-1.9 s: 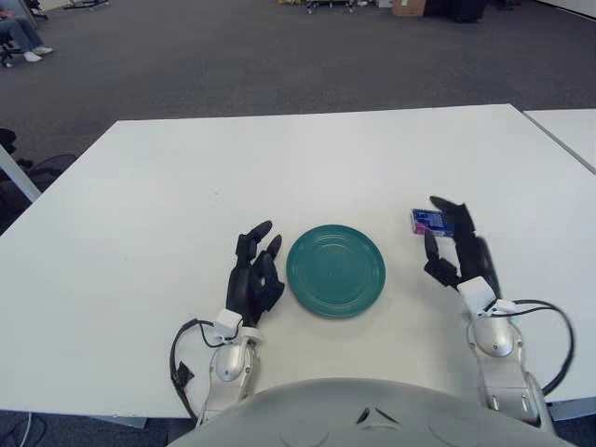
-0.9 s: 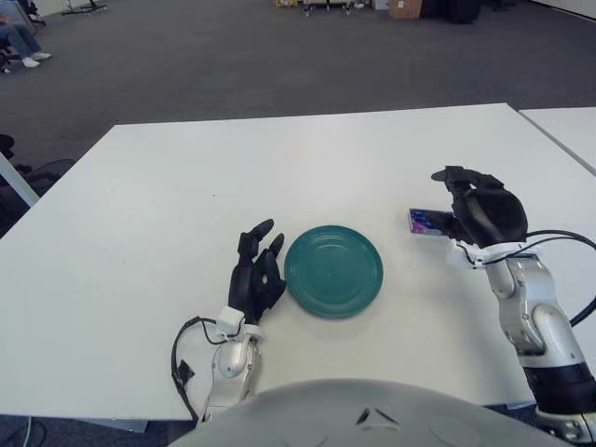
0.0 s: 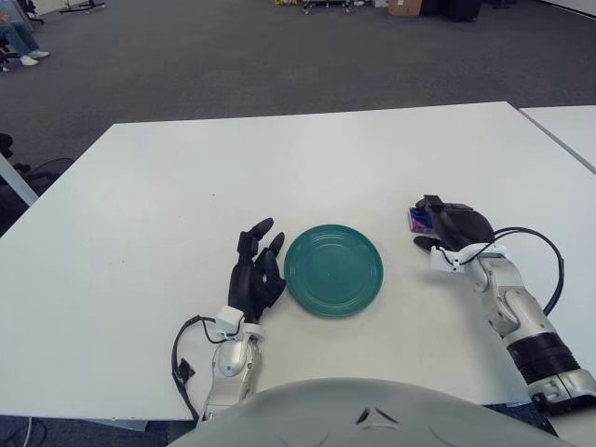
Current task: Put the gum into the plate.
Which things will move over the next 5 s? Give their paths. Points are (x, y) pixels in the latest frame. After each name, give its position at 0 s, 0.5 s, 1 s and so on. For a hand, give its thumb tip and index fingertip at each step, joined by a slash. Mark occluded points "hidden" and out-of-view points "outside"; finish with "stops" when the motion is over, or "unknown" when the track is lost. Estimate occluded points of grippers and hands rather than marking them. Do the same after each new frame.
blue gum pack: (435, 222) (437, 218) (440, 215) (442, 211) (445, 207) (442, 203) (437, 204) (416, 208) (389, 220) (357, 243) (339, 262)
right robot hand: (414, 240)/(417, 206) (416, 235)/(418, 203) (417, 229)/(419, 200) (419, 224)/(422, 197) (422, 219)/(428, 192) (419, 216)/(426, 190) (416, 218)/(419, 190) (400, 228)/(394, 193) (380, 245)/(364, 205) (356, 270)/(331, 229) (343, 288)/(312, 248)

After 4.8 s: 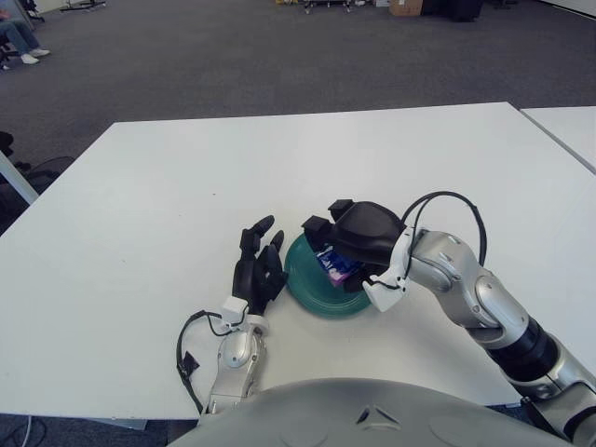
blue gum pack: (342, 261) (336, 265) (332, 266) stops
left robot hand: (282, 231)/(273, 217) (275, 232)/(266, 218) (270, 232)/(262, 218) (265, 233)/(259, 219) (261, 233)/(257, 219) (262, 235)/(260, 220) (265, 240)/(265, 224) (266, 241)/(264, 224) (267, 243)/(264, 225) stops
right robot hand: (345, 287)/(314, 246) (340, 289)/(310, 252) (337, 286)/(305, 245) (334, 281)/(299, 234) (331, 275)/(297, 219) (332, 258)/(314, 199) (366, 221)/(371, 182) (396, 207)/(404, 188) (410, 214)/(417, 195) (410, 223)/(414, 204) (409, 223)/(410, 203)

